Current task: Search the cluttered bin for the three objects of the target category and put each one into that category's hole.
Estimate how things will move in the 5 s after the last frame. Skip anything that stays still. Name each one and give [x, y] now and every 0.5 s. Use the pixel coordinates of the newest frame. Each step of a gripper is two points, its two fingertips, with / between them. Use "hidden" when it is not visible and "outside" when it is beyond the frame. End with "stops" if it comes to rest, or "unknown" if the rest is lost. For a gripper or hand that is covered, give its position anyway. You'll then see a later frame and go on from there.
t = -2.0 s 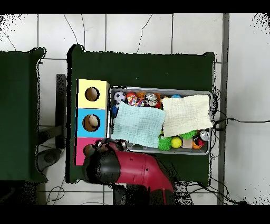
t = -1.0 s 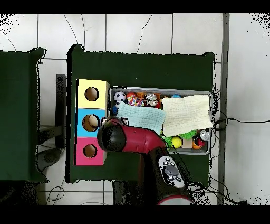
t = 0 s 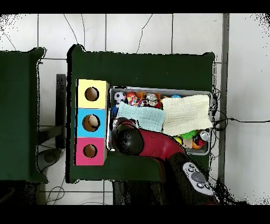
robot gripper: [121, 118]/[133, 119] [129, 119]/[142, 120] [124, 121]/[138, 122] [122, 120]/[136, 120] [124, 109]/[138, 108] [123, 101]/[137, 100] [123, 99]/[136, 98] [123, 100]/[136, 99] [125, 103]/[138, 102] [128, 111]/[142, 110] [135, 115]/[149, 113]

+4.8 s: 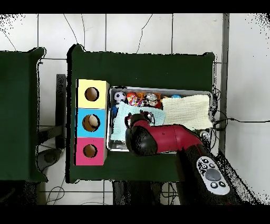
robot gripper: [133, 115]/[147, 113] [136, 115]/[150, 113] [134, 111]/[147, 109] [131, 107]/[144, 106] [131, 106]/[143, 105] [129, 106]/[141, 105] [127, 107]/[138, 106] [128, 107]/[138, 106] [129, 107]/[137, 106] [132, 107]/[135, 107] [131, 107]/[134, 107]

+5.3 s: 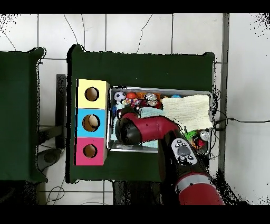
colorful patterned packet: [132, 104] [131, 105] [127, 107] [120, 109] [117, 110] [115, 112] [114, 113] [109, 118] [103, 122] [100, 124] [102, 121]
light blue cloth: [138, 126] [137, 126] [135, 126] [132, 126] [131, 126] [130, 126] [130, 127] [130, 128] stops
robot gripper: [129, 107]/[132, 107] [127, 109]/[130, 108] [124, 111]/[127, 110] [118, 112]/[121, 112] [114, 113]/[117, 113] [113, 115]/[116, 114] [112, 116]/[115, 116] [107, 120]/[110, 120] [100, 125]/[103, 124] [96, 126]/[99, 126] [99, 124]/[102, 123]

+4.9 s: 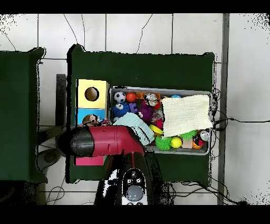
colorful patterned packet: [101, 123] [107, 114] hidden hidden hidden [120, 111] [120, 113] [118, 114] [117, 114] [118, 115] [119, 116]
robot gripper: [97, 126]/[100, 125] [104, 116]/[107, 115] [106, 106]/[109, 105] [108, 101]/[111, 101] [111, 104]/[114, 104] [117, 111]/[120, 111] [118, 115]/[121, 114] [116, 116]/[119, 116] [115, 116]/[118, 116] [117, 116]/[120, 115] [120, 116]/[123, 115]

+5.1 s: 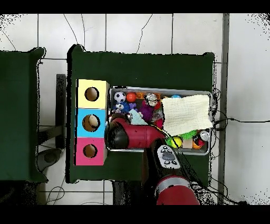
robot gripper: [121, 116]/[124, 115] [121, 116]/[124, 116] [122, 116]/[125, 116] [121, 117]/[124, 116] [118, 117]/[121, 117] [115, 116]/[118, 116] [113, 115]/[116, 114] [111, 111]/[114, 110] [108, 106]/[111, 105] [102, 101]/[105, 101] [94, 99]/[97, 99]

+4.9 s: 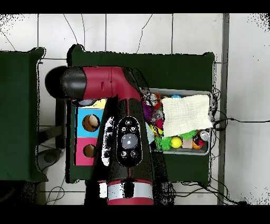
robot gripper: [95, 99]/[98, 99] [90, 98]/[93, 98] [91, 98]/[94, 98] [91, 98]/[94, 98] stops

